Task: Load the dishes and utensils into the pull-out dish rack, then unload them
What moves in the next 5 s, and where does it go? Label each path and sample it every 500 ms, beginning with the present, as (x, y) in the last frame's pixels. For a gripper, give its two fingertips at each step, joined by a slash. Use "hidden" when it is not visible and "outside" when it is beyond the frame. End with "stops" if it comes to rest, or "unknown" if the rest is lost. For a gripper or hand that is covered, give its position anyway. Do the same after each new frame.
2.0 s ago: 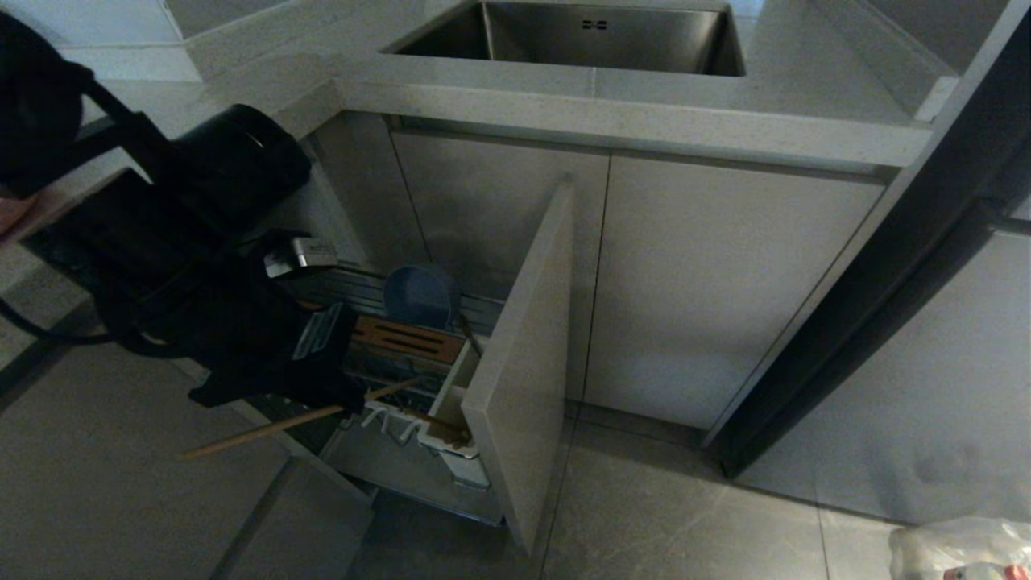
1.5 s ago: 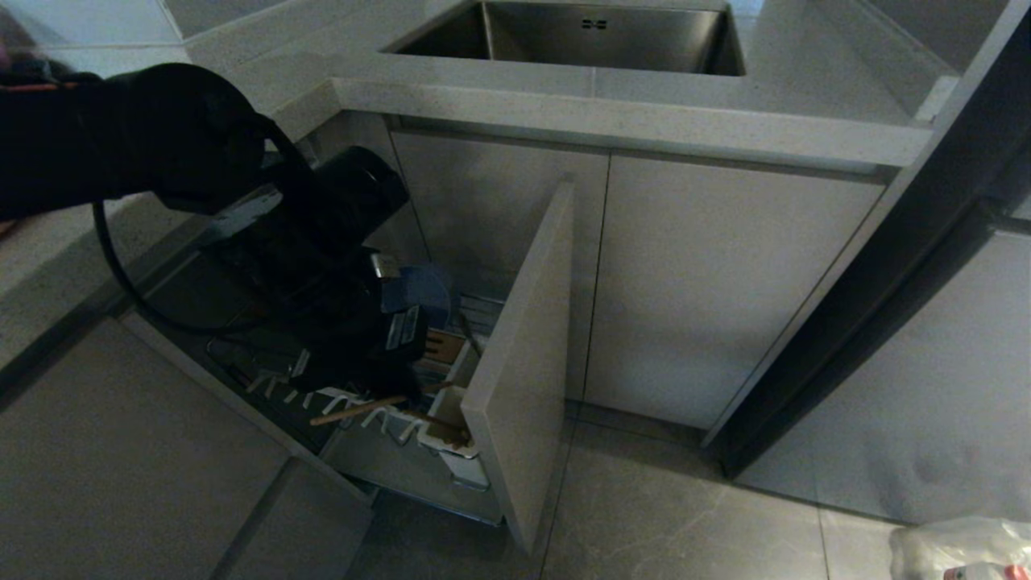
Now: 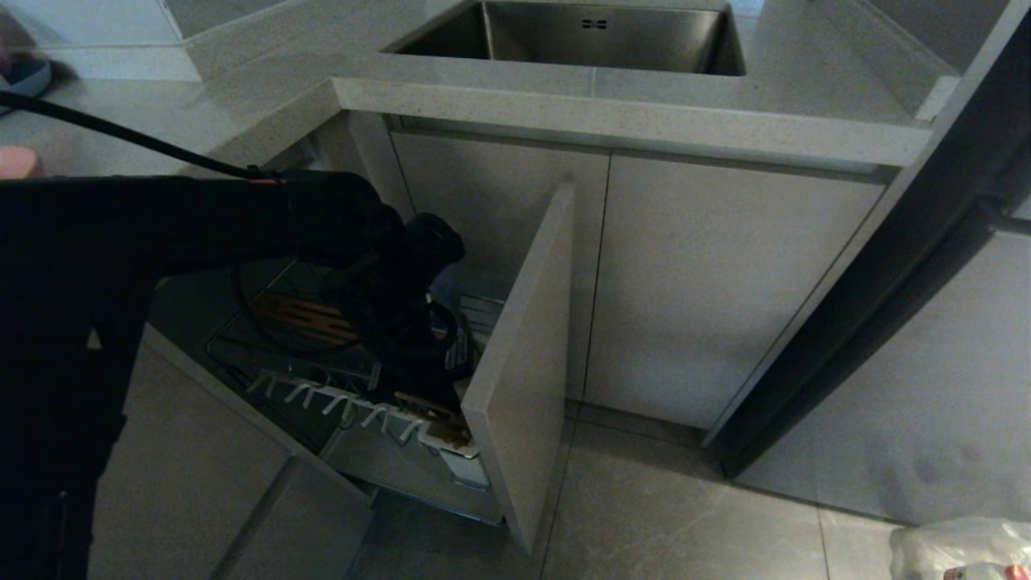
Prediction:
robot's left gripper: (448, 410)/(451, 409) (447, 410)/(450, 409) (425, 413)/(472, 402) (401, 395)/(472, 377) (387, 356)/(430, 342) (319, 278)/(321, 277) (26, 130)/(28, 129) outside outside outside outside

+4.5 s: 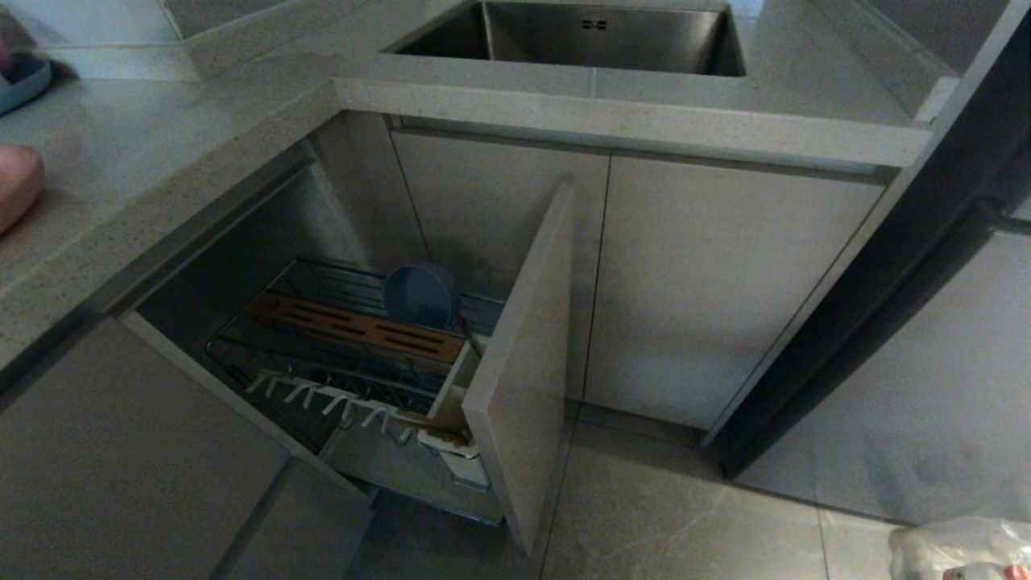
metal fork: hidden hidden hidden hidden hidden hidden hidden (46, 219) (164, 317) (328, 339) (409, 353)
robot's left gripper: outside outside outside outside outside outside outside (50, 238)/(52, 234) (250, 307)/(253, 304) (378, 337)/(381, 335) (435, 352)/(438, 351)

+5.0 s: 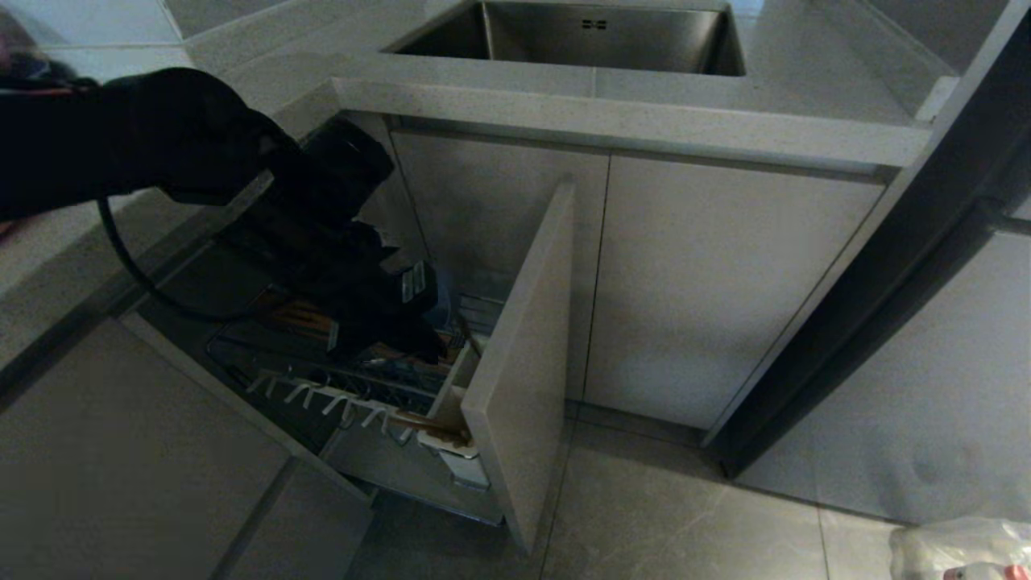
metal fork: (409, 353) (436, 357) (447, 361) (455, 367) (459, 372) (461, 374) (461, 367) hidden hidden hidden hidden
robot's left gripper: (435, 352)/(438, 351) (453, 359)/(455, 358) (464, 369)/(466, 368) (473, 377)/(475, 376) (477, 383)/(479, 382) (479, 382)/(481, 381) (474, 379)/(485, 373) (451, 378)/(498, 354) (428, 359)/(491, 326) (398, 329)/(462, 296) (358, 270)/(361, 269)

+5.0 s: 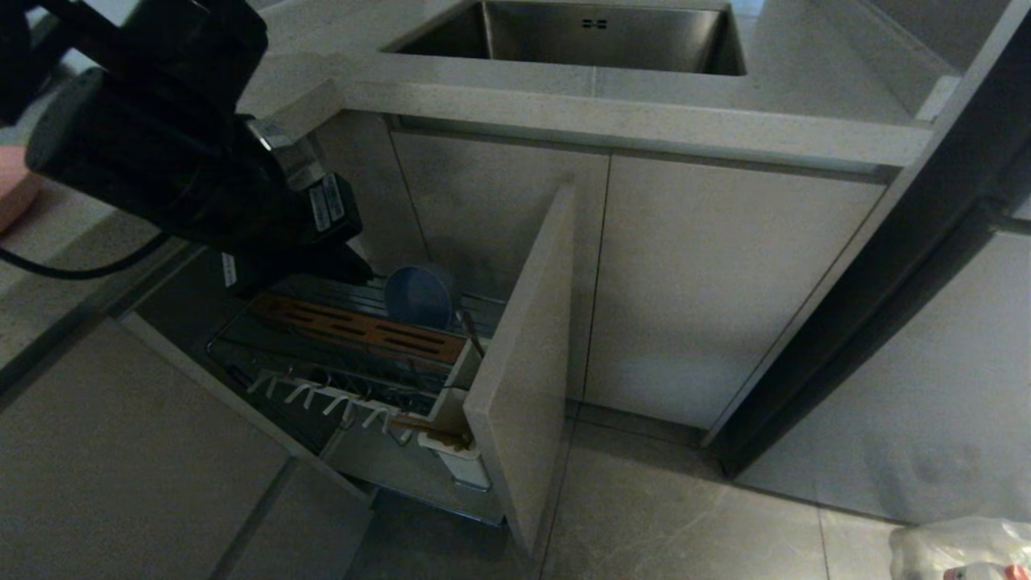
robot's left gripper: (358, 270)/(361, 269) (108, 172)/(111, 172) outside outside outside/(1, 154) outside/(24, 179) outside/(15, 134) outside/(70, 122) outside/(79, 135) outside/(73, 141) outside/(72, 153)

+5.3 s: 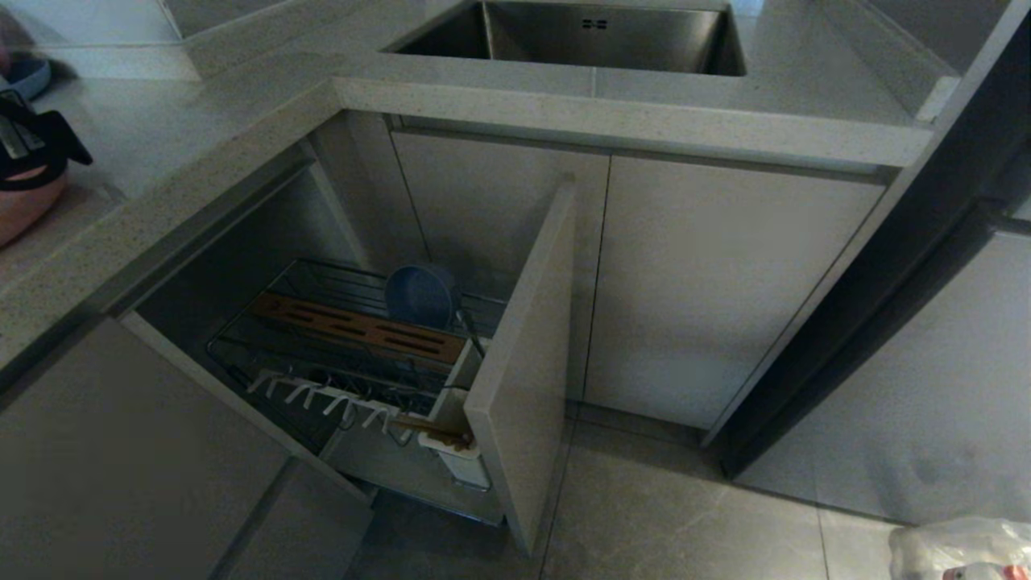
pink plate: (15, 193) (6, 193) (0, 185) (0, 180) hidden hidden (205, 84) (251, 127) (328, 198) (365, 259) (374, 301)
robot's left gripper: outside/(72, 153) outside/(45, 159) outside/(3, 167) outside outside outside outside outside (321, 75)/(322, 73) (337, 156)/(337, 154) (334, 210)/(335, 208)

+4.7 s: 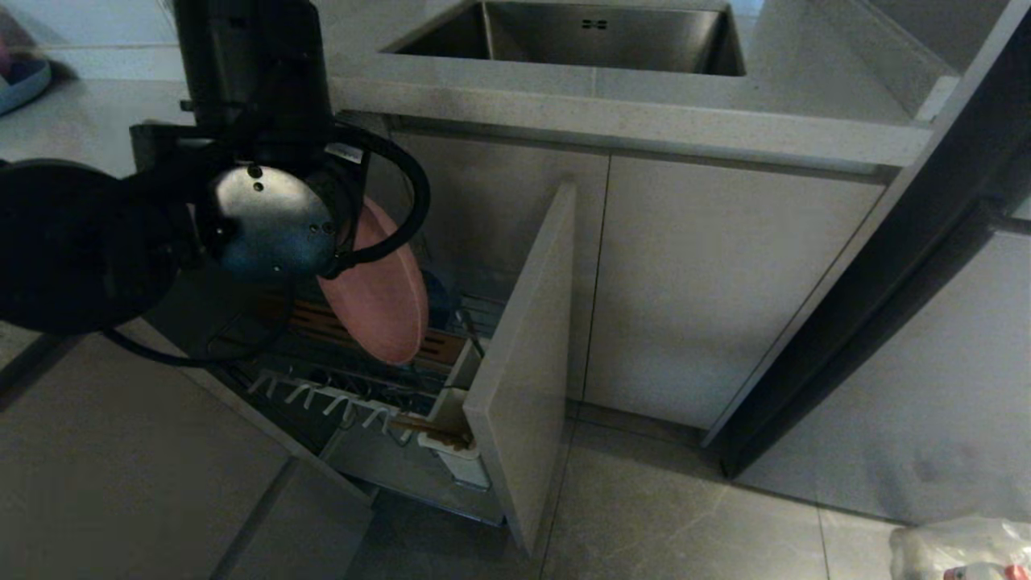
pink plate: (369, 277) (375, 311) (369, 316) (369, 307) (366, 307) (368, 317) (371, 327) (374, 338) (378, 347) stops
robot's left gripper: (335, 174)/(335, 172) (335, 218)/(336, 216) (326, 225)/(326, 223) (324, 223)/(324, 221) (316, 217)/(316, 215) (319, 234)/(319, 233) (328, 255)/(328, 253) (331, 269)/(332, 268) (333, 284)/(333, 283) (336, 290)/(337, 288) (336, 294)/(337, 288)

